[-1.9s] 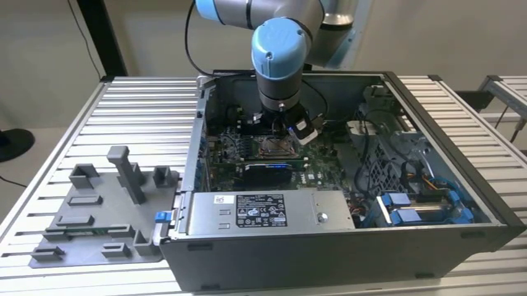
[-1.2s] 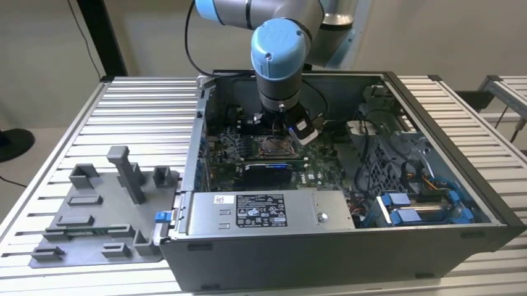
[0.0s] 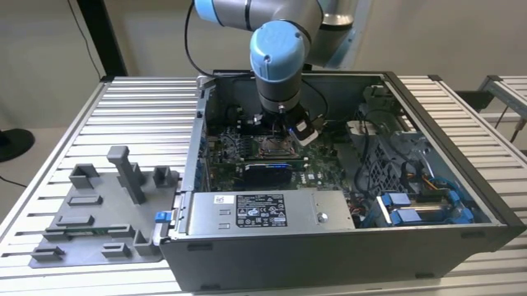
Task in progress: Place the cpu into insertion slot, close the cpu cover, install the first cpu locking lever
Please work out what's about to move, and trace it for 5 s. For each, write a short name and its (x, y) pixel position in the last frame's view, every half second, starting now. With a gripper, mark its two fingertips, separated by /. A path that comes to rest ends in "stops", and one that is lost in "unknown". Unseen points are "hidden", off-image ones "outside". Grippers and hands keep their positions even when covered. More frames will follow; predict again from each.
gripper: (282, 134)/(282, 134) (283, 134)/(283, 134) (283, 133)/(283, 133) (284, 130)/(284, 130) (284, 126)/(284, 126) (283, 124)/(283, 124) (279, 123)/(279, 123) (274, 123)/(274, 123) (268, 122)/(268, 122) (261, 122)/(261, 122) (256, 125)/(256, 125)

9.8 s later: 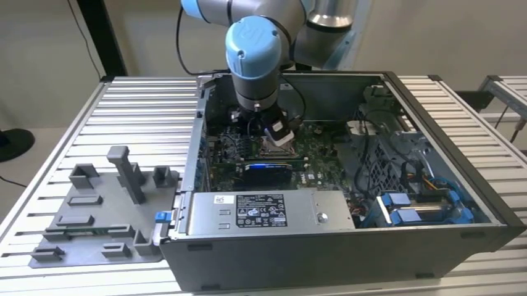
thin metal CPU locking lever: (258, 147) (259, 147) (260, 147) (261, 147) (261, 147) (262, 147) (263, 147) (264, 148) (265, 148) stops

